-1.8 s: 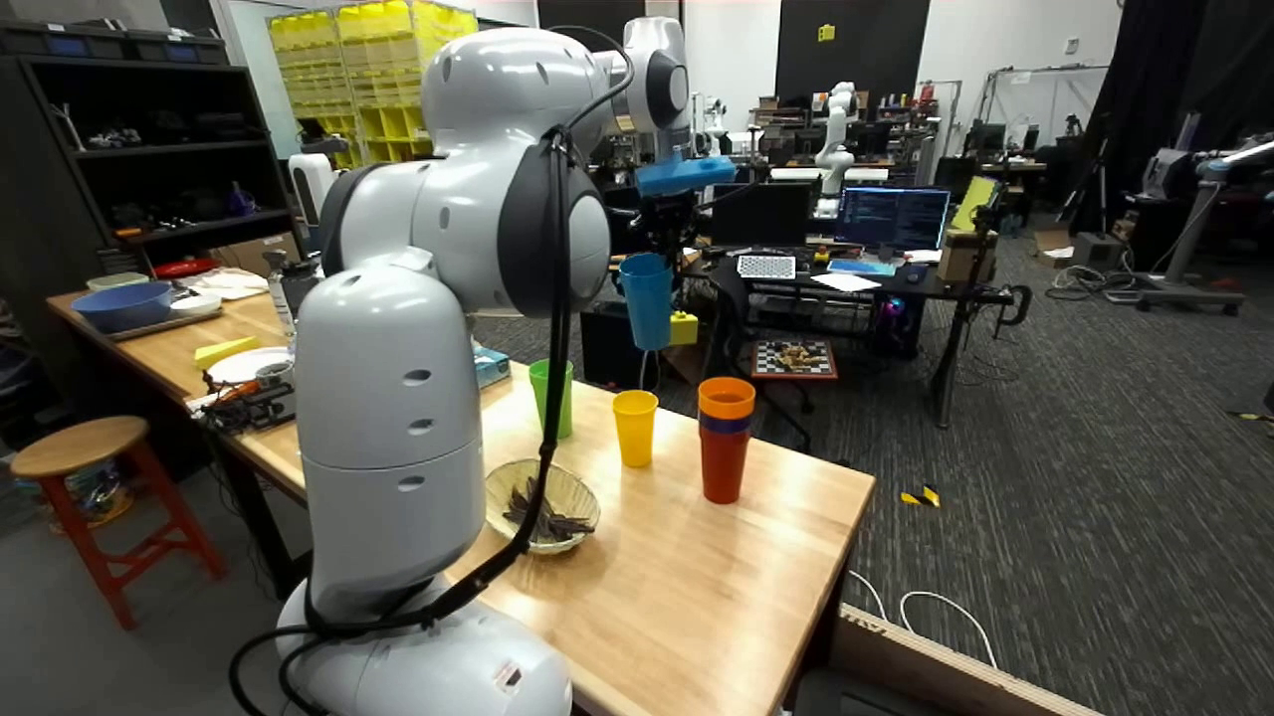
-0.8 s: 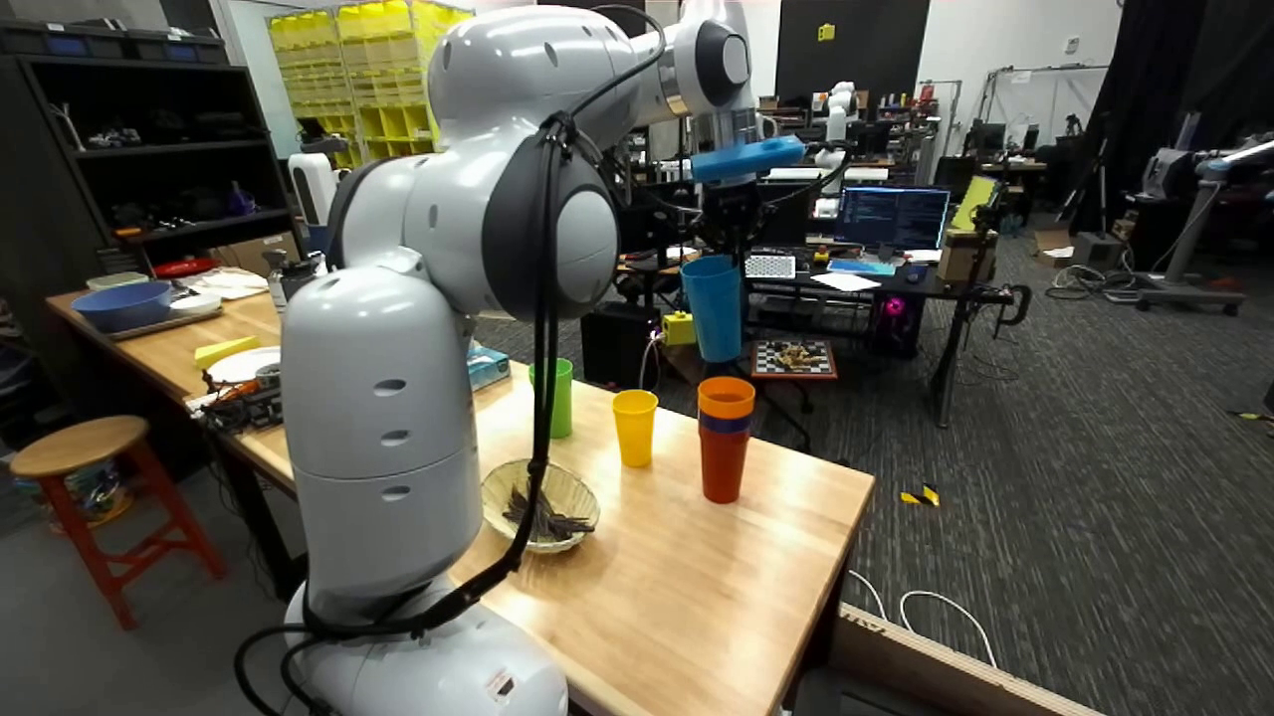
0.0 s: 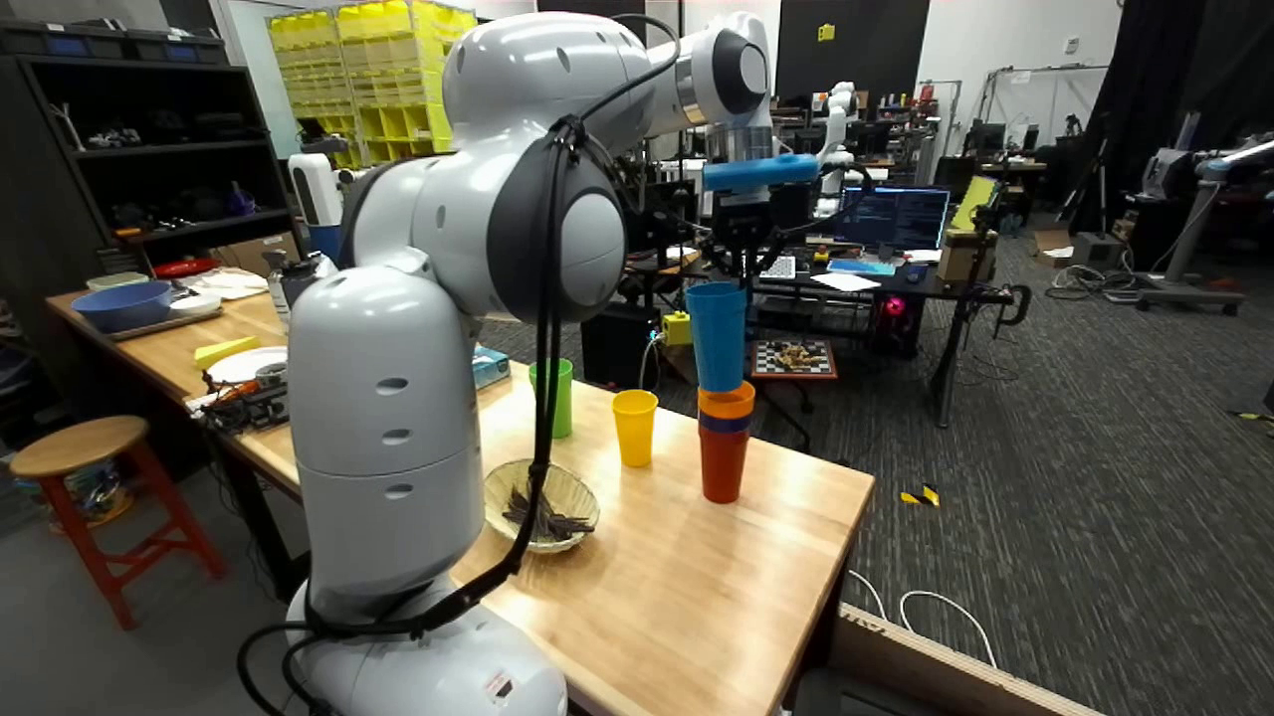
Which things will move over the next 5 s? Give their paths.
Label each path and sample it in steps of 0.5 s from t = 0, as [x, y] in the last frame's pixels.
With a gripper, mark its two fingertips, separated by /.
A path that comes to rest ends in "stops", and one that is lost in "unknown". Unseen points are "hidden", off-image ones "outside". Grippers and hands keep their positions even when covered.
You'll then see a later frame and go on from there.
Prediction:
blue plastic cup: [717, 334] [717, 340] [718, 345] [720, 363] [725, 410] stops
gripper: [747, 303]/[745, 304] [746, 309]/[744, 310] [751, 314]/[748, 314] [748, 321]/[746, 321] [760, 325]/[736, 327] [754, 315]/[705, 317] [688, 312]/[641, 317] [635, 333]/[593, 341] [610, 348]/[571, 358] stops

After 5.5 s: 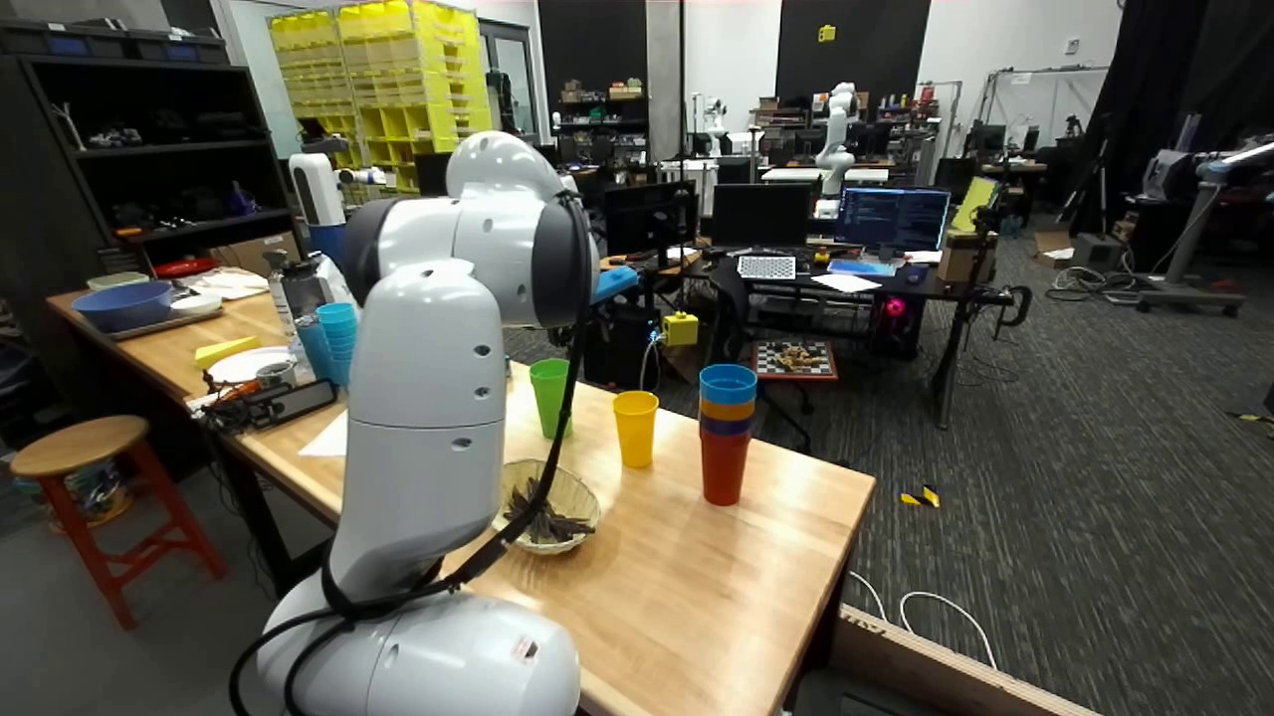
green plastic cup: [553, 398] [553, 398] [553, 398] [553, 398] [557, 396] [557, 390] [557, 361] [570, 316] [602, 271] [652, 250] [690, 257]
gripper: [606, 340]/[572, 358] [594, 333]/[559, 348] [593, 344]/[558, 358] [594, 359]/[562, 371] [584, 369]/[572, 373] [575, 364]/[573, 364] [575, 342]/[573, 342] [576, 287]/[575, 288] [613, 236]/[612, 237] [667, 214]/[666, 215] [709, 223]/[707, 224]

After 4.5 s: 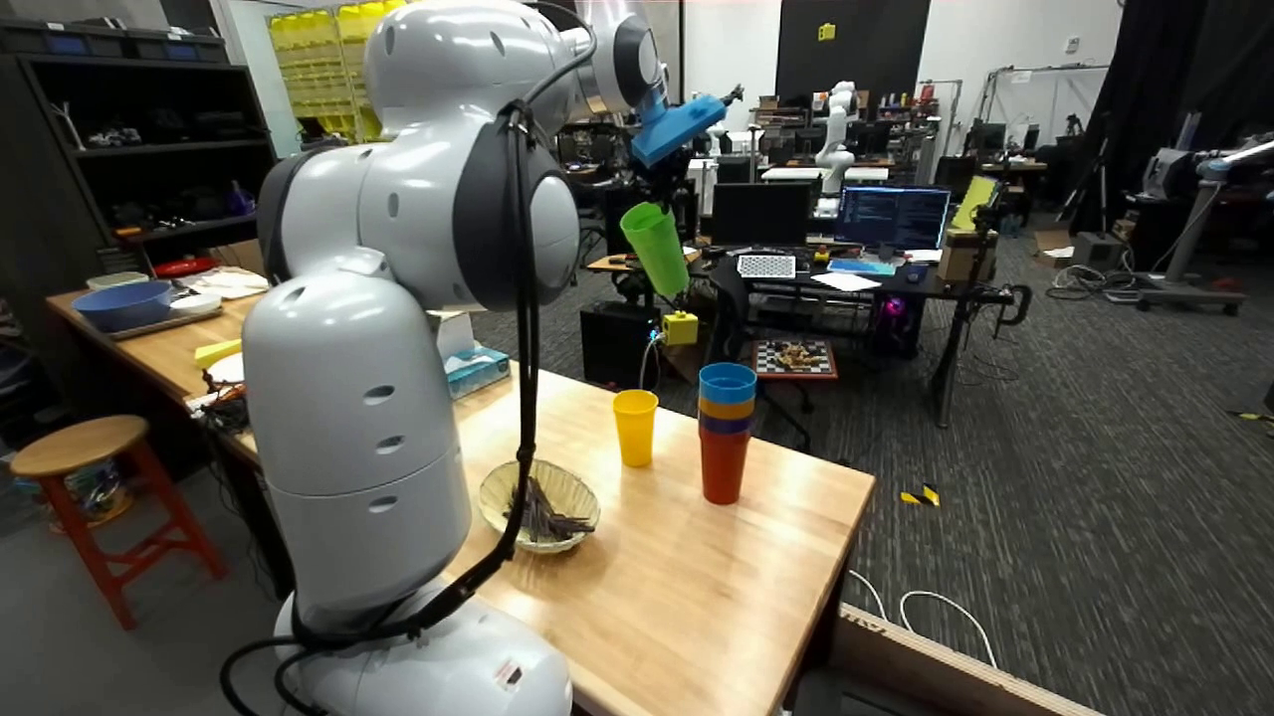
green plastic cup: [655, 249] [692, 258] [716, 278] [716, 293] [709, 310] [711, 325] [708, 326] [710, 334] [719, 357] [728, 381] [733, 392]
gripper: [671, 213]/[669, 215] [711, 224]/[709, 225] [741, 244]/[739, 245] [741, 257]/[738, 258] [736, 276]/[733, 277] [737, 293]/[734, 293] [733, 290]/[731, 291] [729, 295]/[727, 296] [724, 300]/[719, 302] [745, 290]/[712, 301] [735, 273]/[684, 294]

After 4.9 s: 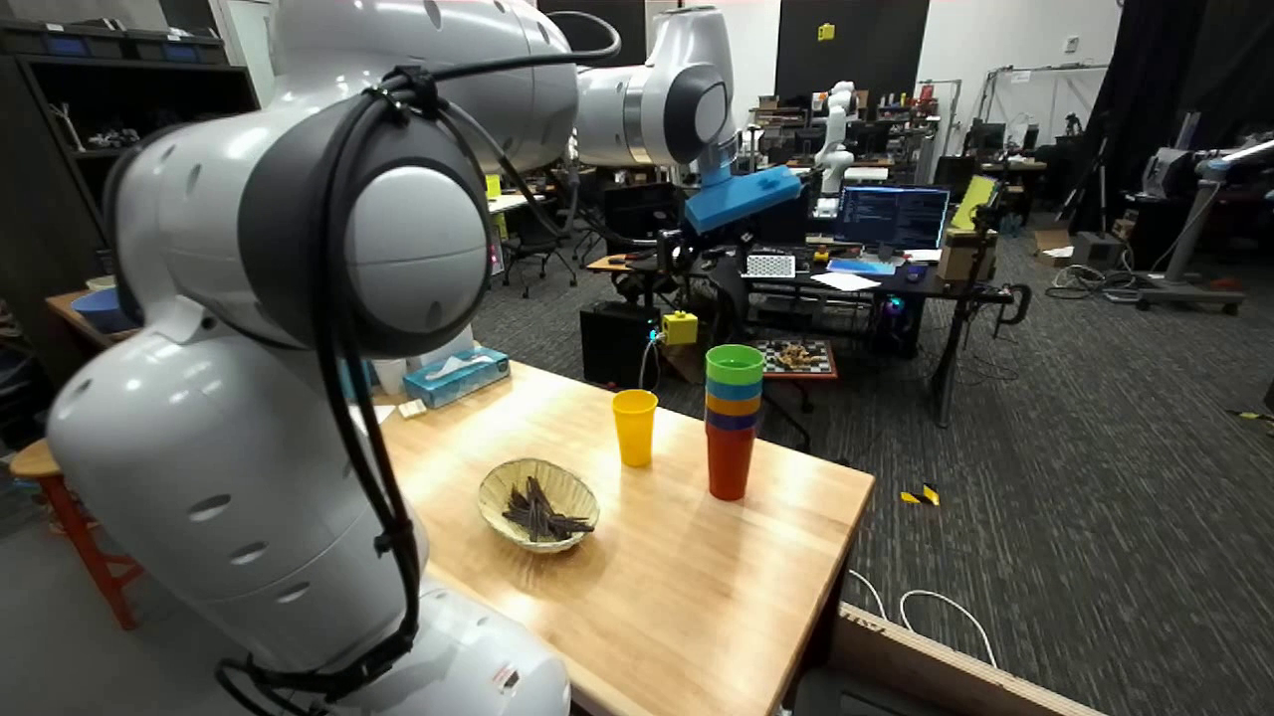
yellow plastic cup: [635, 428] [635, 428] [635, 428] [635, 428] [635, 428] [635, 428] [635, 428] [635, 428] [636, 426] [640, 413] [642, 380]
gripper: [741, 274]/[690, 294] [690, 278]/[646, 299] [672, 306]/[633, 326] [667, 343]/[630, 358] [666, 361]/[630, 376] [667, 375]/[632, 391] [663, 390]/[629, 405] [662, 400]/[633, 413] [655, 406]/[645, 411] [655, 396]/[654, 396] [659, 357]/[657, 358]

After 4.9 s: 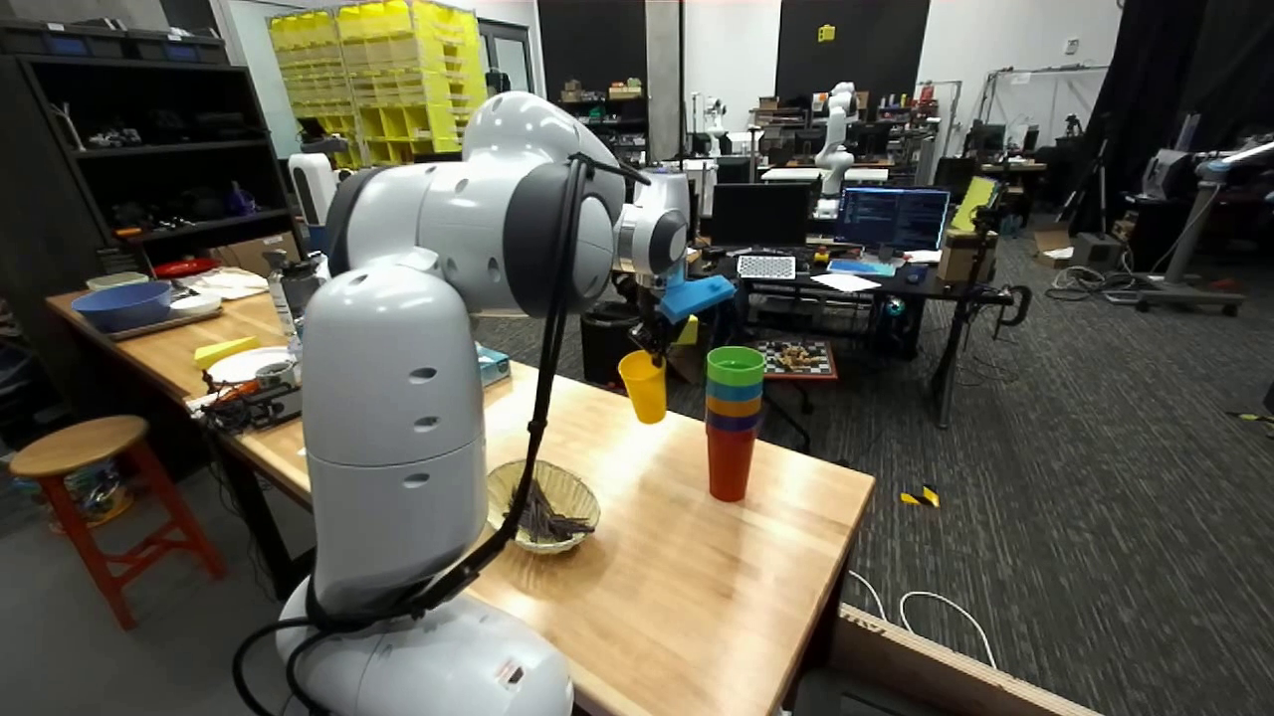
yellow plastic cup: [643, 386] [636, 342] [642, 306] [663, 283] [683, 275] [712, 287] [741, 298] [726, 296] [712, 293] [694, 283] [682, 270]
gripper: [659, 365]/[657, 366] [648, 308]/[646, 309] [656, 282]/[654, 284] [677, 254]/[675, 256] [692, 236]/[690, 237] [724, 236]/[721, 238] [759, 269]/[756, 271] [761, 280]/[758, 282] [742, 270]/[739, 271] [714, 255]/[711, 256] [703, 241]/[700, 242]

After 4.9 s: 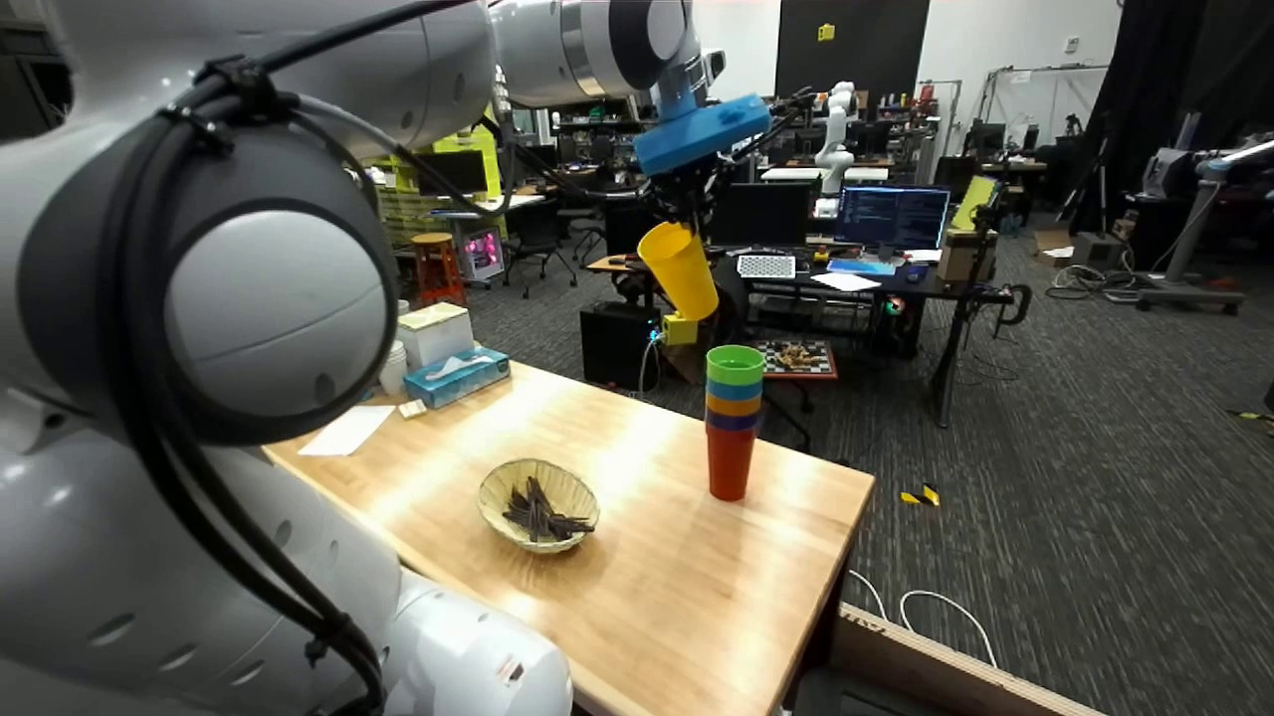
yellow plastic cup: [679, 268] [700, 279] [719, 291] [723, 307] [723, 318] [724, 337] [733, 382] stops
gripper: [702, 241]/[699, 242] [725, 249]/[722, 249] [745, 266]/[742, 267] [749, 281]/[746, 282] [748, 292]/[745, 293] [746, 304]/[741, 305] [757, 303]/[725, 309] [742, 272]/[691, 287] [691, 255]/[647, 277] [666, 272]/[627, 296] [667, 271]/[627, 295]

